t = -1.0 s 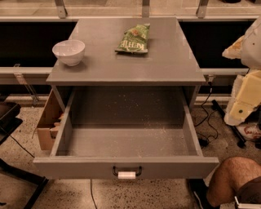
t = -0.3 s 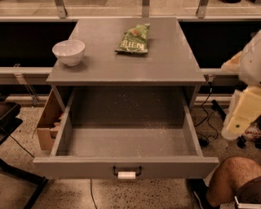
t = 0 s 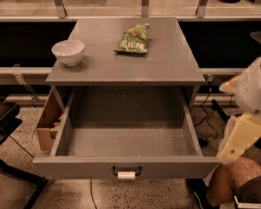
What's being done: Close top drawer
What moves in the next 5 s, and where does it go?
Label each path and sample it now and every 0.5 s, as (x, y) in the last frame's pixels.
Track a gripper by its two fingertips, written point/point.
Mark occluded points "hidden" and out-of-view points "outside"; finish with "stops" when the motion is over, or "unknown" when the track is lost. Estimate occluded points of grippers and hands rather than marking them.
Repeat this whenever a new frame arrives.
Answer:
grey drawer with white-taped handle: (126, 137) (127, 137) (127, 137) (127, 137) (127, 137) (127, 135) (127, 133) (127, 132) (127, 126) (127, 114) (127, 107)
white robot gripper with yellow fingers: (220, 88)/(222, 160) (209, 125)/(208, 197) (197, 166)/(197, 207) (185, 191)/(186, 207) (176, 192)/(174, 207) (173, 181)/(169, 198) (169, 171)/(164, 187) (167, 165)/(163, 180) (165, 155)/(161, 170) (163, 145)/(159, 159) (160, 133)/(156, 146)

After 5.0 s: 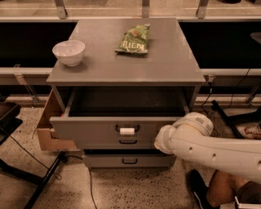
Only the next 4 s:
grey drawer with white-taped handle: (127, 107) (127, 103) (127, 100) (127, 98) (127, 96) stops
white robot gripper with yellow fingers: (160, 133)/(156, 146) (158, 126)/(154, 137) (156, 120)/(152, 131) (155, 116)/(151, 127) (153, 112)/(149, 122) (151, 110)/(147, 119) (153, 116)/(149, 128) (159, 123)/(155, 139) (173, 127)/(168, 149)

